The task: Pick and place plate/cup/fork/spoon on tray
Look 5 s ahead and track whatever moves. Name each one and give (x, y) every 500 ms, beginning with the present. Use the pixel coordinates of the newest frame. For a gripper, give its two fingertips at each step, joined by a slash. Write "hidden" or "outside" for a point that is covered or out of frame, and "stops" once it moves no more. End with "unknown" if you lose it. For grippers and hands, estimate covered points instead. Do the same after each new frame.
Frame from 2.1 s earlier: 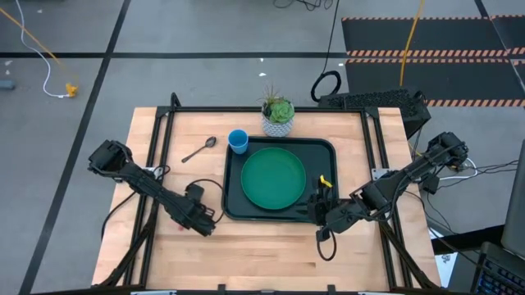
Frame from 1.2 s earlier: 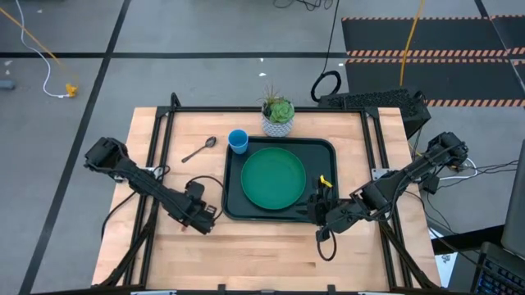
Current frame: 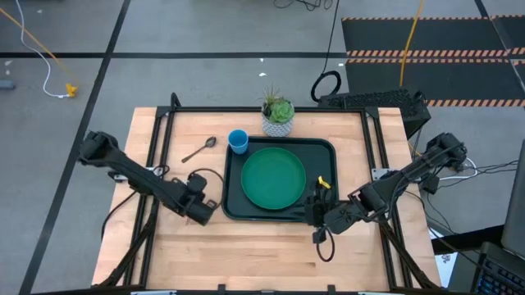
fork with pink handle: hidden (230, 179) (257, 176) (271, 177) (274, 178) (275, 181) (286, 178) (296, 175) (292, 177) (287, 182) (286, 188)
robot's left gripper: (199, 195)/(199, 195) (232, 170)/(232, 170) (261, 173)/(261, 173) (276, 176)/(276, 176) (277, 174)/(277, 175) (278, 178)/(279, 179) (271, 177)/(276, 188) (271, 172)/(278, 184) (277, 174)/(283, 187) (281, 173)/(287, 186) (286, 173)/(289, 179)
robot's right gripper: (292, 211)/(292, 206) (272, 209)/(272, 203) (276, 197)/(281, 183) (273, 195)/(281, 178) (272, 192)/(274, 182) (271, 191)/(272, 189) (281, 188)/(281, 187) (300, 168)/(301, 167) (292, 172)/(293, 172) (287, 176)/(288, 175) (288, 174)/(288, 173)

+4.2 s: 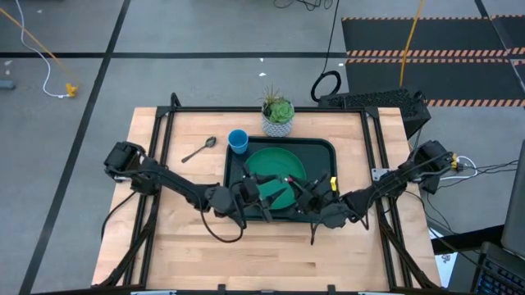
fork with pink handle: (289, 179) (287, 184) (285, 190) (283, 195) (276, 223) (275, 232) (276, 235) (276, 234) (278, 229) (284, 220) (288, 197)
robot's left gripper: (280, 176)/(286, 188) (283, 173)/(289, 185) (287, 174)/(288, 176) (287, 193)/(288, 193) (282, 225)/(282, 226) (274, 241)/(273, 241) (270, 238)/(270, 238) (270, 238)/(270, 238) (281, 226)/(276, 234) (280, 206)/(273, 222) (258, 183)/(258, 201)
robot's right gripper: (288, 176)/(288, 175) (287, 176)/(288, 175) (288, 174)/(289, 173) (280, 192)/(282, 187) (283, 226)/(281, 215) (284, 244)/(277, 235) (276, 240)/(271, 234) (274, 237)/(272, 236) (279, 232)/(278, 230) (284, 224)/(283, 222) (287, 197)/(287, 195)

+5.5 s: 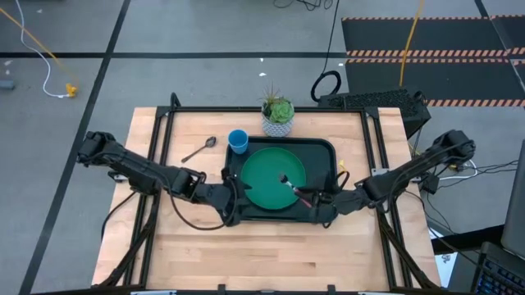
fork with pink handle: (296, 191) (317, 178) (318, 180) (313, 184) (311, 182) stops
robot's left gripper: (252, 188)/(254, 205) (248, 199)/(249, 217) (248, 202)/(248, 219) (251, 198)/(251, 215) (253, 196)/(253, 214) stops
robot's right gripper: (295, 191)/(296, 189) (315, 178)/(316, 177) (315, 178)/(317, 177) (310, 182)/(311, 182) (309, 181)/(311, 181) (306, 182)/(312, 182) (311, 178)/(317, 177) (311, 169)/(313, 168) (315, 163)/(315, 163) (313, 163)/(313, 163) (310, 162)/(310, 162)

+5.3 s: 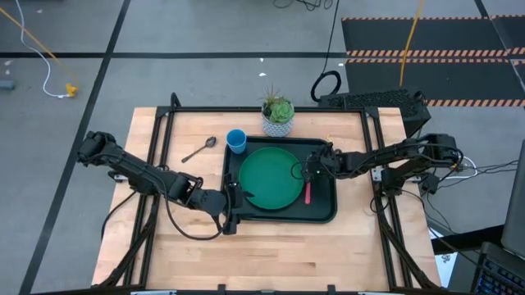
robot's left gripper: (255, 196)/(255, 214) (255, 195)/(255, 212) (255, 194)/(255, 212) (255, 194)/(255, 212) (250, 192)/(251, 209) (217, 169)/(224, 182) (191, 147)/(200, 157) (192, 141)/(201, 152) (195, 142)/(202, 153) (198, 141)/(205, 151) (198, 146)/(203, 153)
robot's right gripper: (310, 161)/(310, 161) (312, 160)/(312, 160) (312, 159)/(312, 159) (310, 159)/(310, 159) (310, 154)/(310, 154) (313, 148)/(313, 148) (313, 159)/(313, 159) stops

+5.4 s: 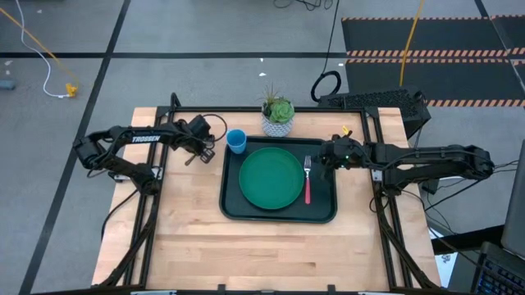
metal spoon: (201, 150) (207, 148) (212, 146) (230, 154) (253, 162) (269, 169) (270, 168) (270, 169) (273, 173) (280, 178) (283, 178)
robot's left gripper: (201, 149)/(201, 149) (199, 140)/(199, 140) (211, 145)/(211, 145) (232, 154)/(232, 155) (254, 161)/(254, 162) (271, 170)/(271, 170) (270, 166)/(270, 167) (270, 165)/(270, 166) (270, 166)/(272, 169) (273, 172)/(274, 181) (276, 179)/(276, 189)
robot's right gripper: (310, 157)/(310, 157) (302, 150)/(302, 150) (294, 154)/(294, 154) (276, 165)/(278, 161) (262, 178)/(269, 164) (261, 183)/(265, 171) (264, 175)/(267, 168) (266, 172)/(266, 170) (270, 170)/(270, 170) (280, 178)/(280, 178) (280, 185)/(280, 185)

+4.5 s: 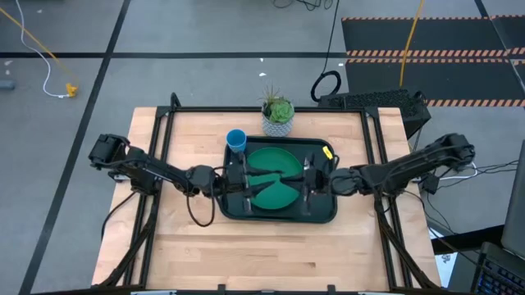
robot's left gripper: (273, 172)/(274, 181) (276, 179)/(276, 189) (284, 178)/(284, 187) (290, 179)/(291, 188) (287, 177)/(288, 186) (288, 179)/(288, 186) (288, 182)/(288, 182) (278, 175)/(278, 175) (270, 168)/(270, 168) (275, 170)/(275, 170) (274, 169)/(274, 169)
robot's right gripper: (280, 178)/(280, 178) (280, 185)/(280, 185) (280, 181)/(280, 181) (281, 183)/(281, 183) (281, 184)/(281, 184) (281, 184)/(281, 184) (284, 179)/(284, 176) (292, 173)/(298, 164) (283, 179)/(290, 168) (277, 173)/(285, 163) (278, 169)/(282, 164)

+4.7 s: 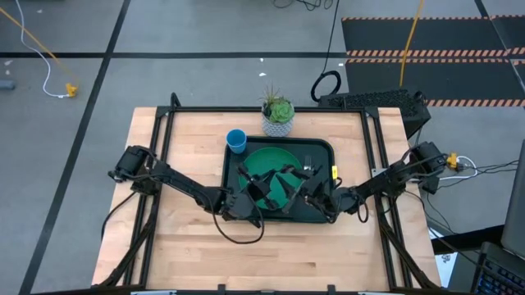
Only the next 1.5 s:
robot's left gripper: (274, 170)/(275, 170) (274, 170)/(275, 170) (275, 171)/(275, 172) (279, 171)/(284, 179)

